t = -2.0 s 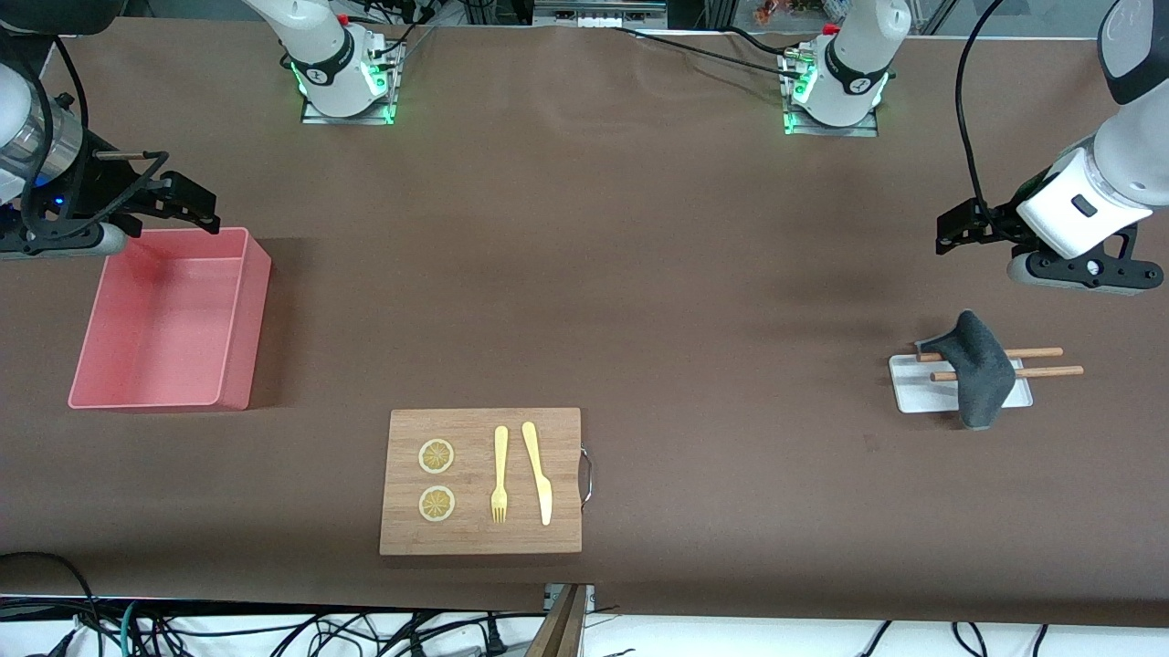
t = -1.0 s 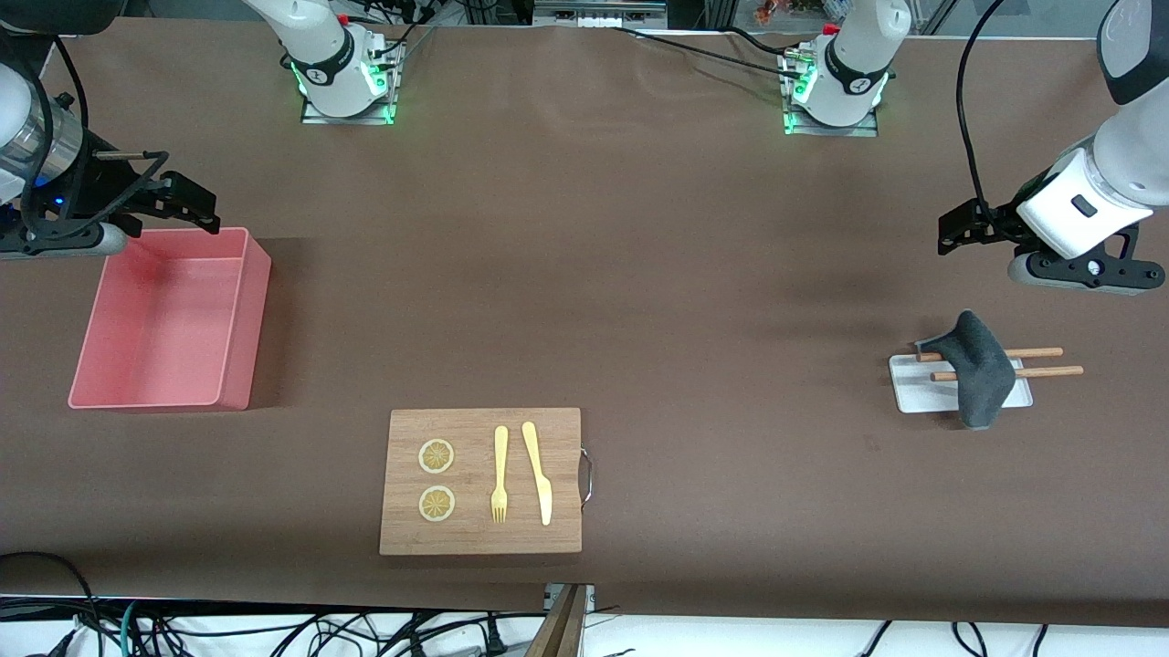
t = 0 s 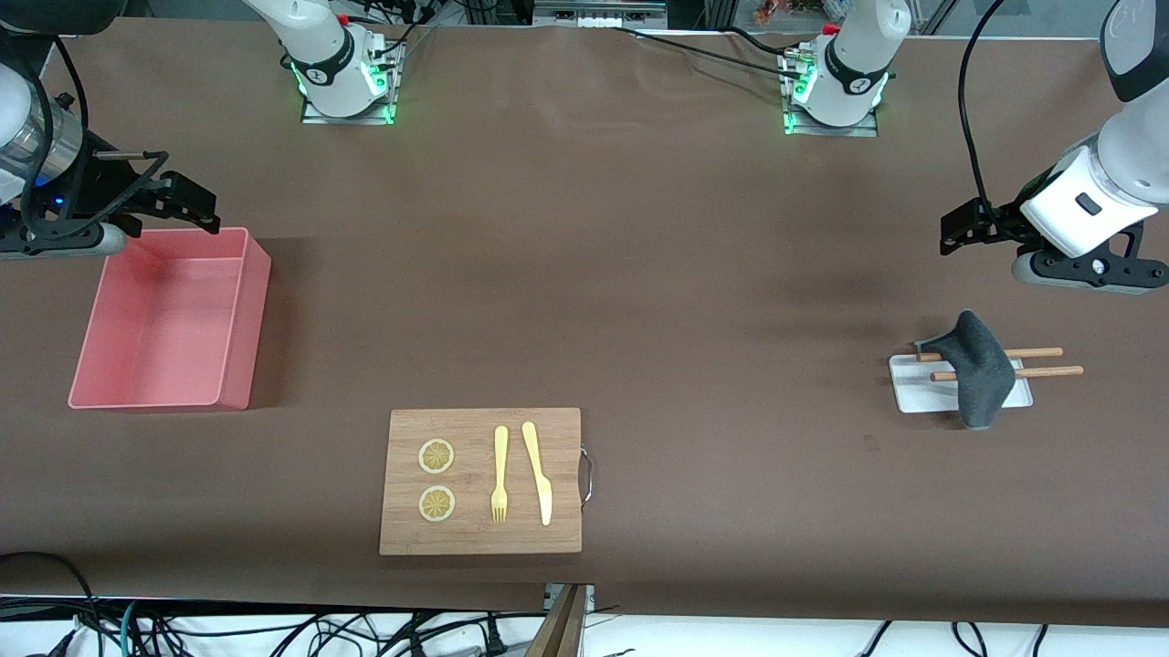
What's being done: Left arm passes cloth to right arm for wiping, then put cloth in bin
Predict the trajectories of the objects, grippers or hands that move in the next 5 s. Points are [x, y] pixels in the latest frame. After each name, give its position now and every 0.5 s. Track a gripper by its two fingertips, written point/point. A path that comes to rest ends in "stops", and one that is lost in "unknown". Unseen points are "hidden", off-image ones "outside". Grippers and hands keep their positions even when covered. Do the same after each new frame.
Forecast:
grey and pink cloth: [977, 367] [977, 367] [977, 367] [977, 367] [977, 367] hidden hidden hidden hidden hidden [946, 347]
robot's left gripper: [944, 248]/[1015, 256] [954, 254]/[1027, 260] [939, 269]/[1009, 275] [964, 322]/[1036, 326] [929, 406]/[995, 418] [928, 405]/[988, 420] [943, 406]/[1002, 423] [947, 402]/[990, 416] [969, 406]/[978, 409] [987, 415]/[989, 416] [1001, 370]/[1003, 370]

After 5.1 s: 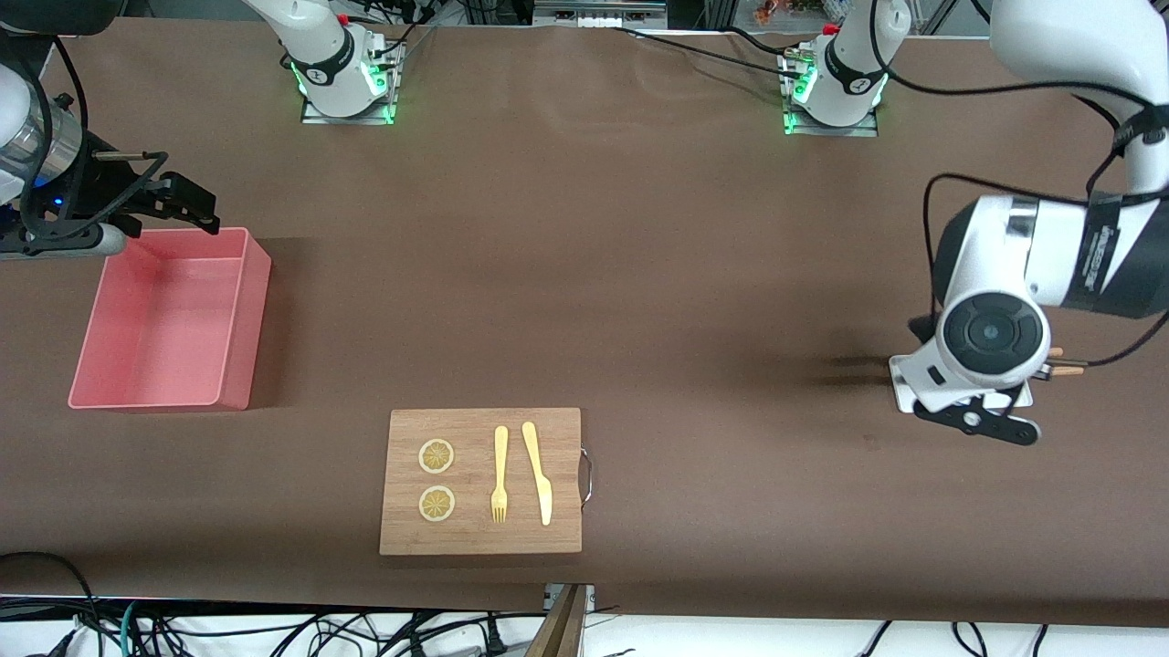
grey and pink cloth: [946, 347] [780, 314] [680, 318] [596, 320] [579, 309] [567, 304] [575, 312] [580, 314] [586, 312] [586, 312] [577, 322]
robot's left gripper: [989, 363]/[992, 363] [822, 326]/[825, 327] [693, 352]/[697, 353] [599, 317]/[601, 318] [574, 300]/[576, 300] [568, 297]/[570, 298] [578, 304]/[580, 304] [581, 305]/[583, 305] stops
robot's right gripper: [143, 231]/[215, 229] [143, 232]/[214, 229] [129, 238]/[198, 238] [186, 265]/[250, 248] [401, 278]/[449, 241] [506, 283]/[549, 243] [532, 287]/[572, 249] [547, 295]/[587, 258] [568, 306]/[597, 281] [587, 296]/[587, 295] [572, 292]/[573, 291]

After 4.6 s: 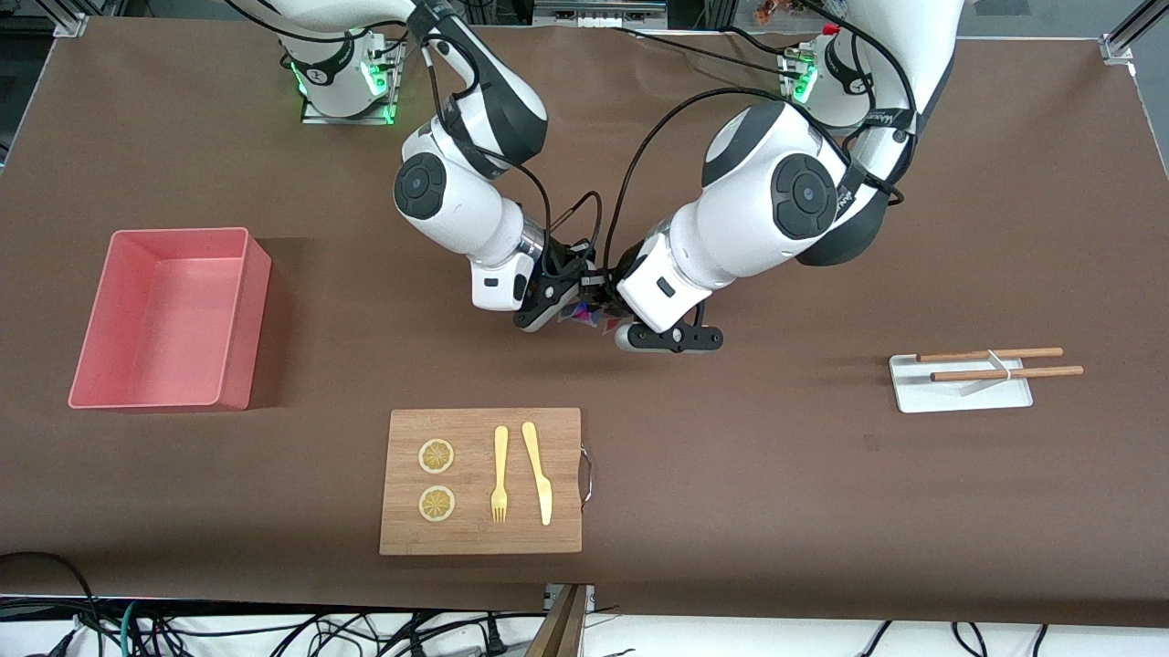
grey and pink cloth: [586, 312] [573, 326] [541, 337] [459, 333] [386, 315] [382, 311] [400, 321] [458, 323] [486, 320] [513, 318] [441, 324]
robot's left gripper: [588, 303]/[590, 303] [587, 301]/[590, 302] [573, 302]/[620, 306] [624, 296]/[684, 297] [722, 291]/[788, 287] [823, 310]/[891, 310] [867, 318]/[935, 322] [922, 312]/[995, 310] [966, 278]/[1034, 271] [950, 273]/[1019, 272] [951, 271]/[1024, 275]
robot's right gripper: [586, 295]/[587, 294] [560, 293]/[560, 293] [534, 292]/[534, 291] [434, 303]/[434, 302] [346, 273]/[347, 272] [346, 252]/[347, 252] [408, 281]/[409, 280] [498, 290]/[498, 290] [544, 284]/[545, 283] [486, 298]/[487, 298] [361, 302]/[362, 302]

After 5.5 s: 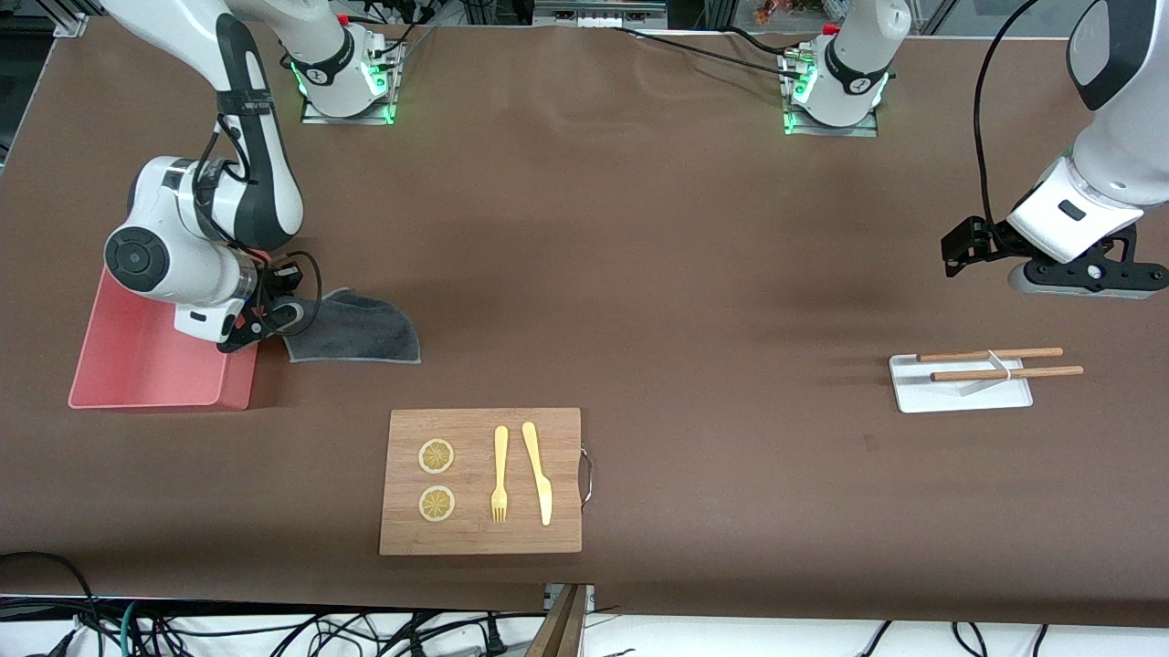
grey and pink cloth: [356, 330] [339, 336] [376, 357] [476, 348] [507, 343] [432, 336] [280, 311] [172, 313] [166, 324] [192, 335] [206, 343]
robot's right gripper: [285, 293]/[286, 292] [291, 295]/[292, 294] [398, 311]/[399, 311] [515, 308]/[515, 308] [529, 291]/[530, 291] [382, 298]/[383, 298] [240, 268]/[241, 268] [113, 269]/[114, 269] [137, 294]/[138, 294] [142, 295]/[164, 291] [114, 291]/[178, 277]

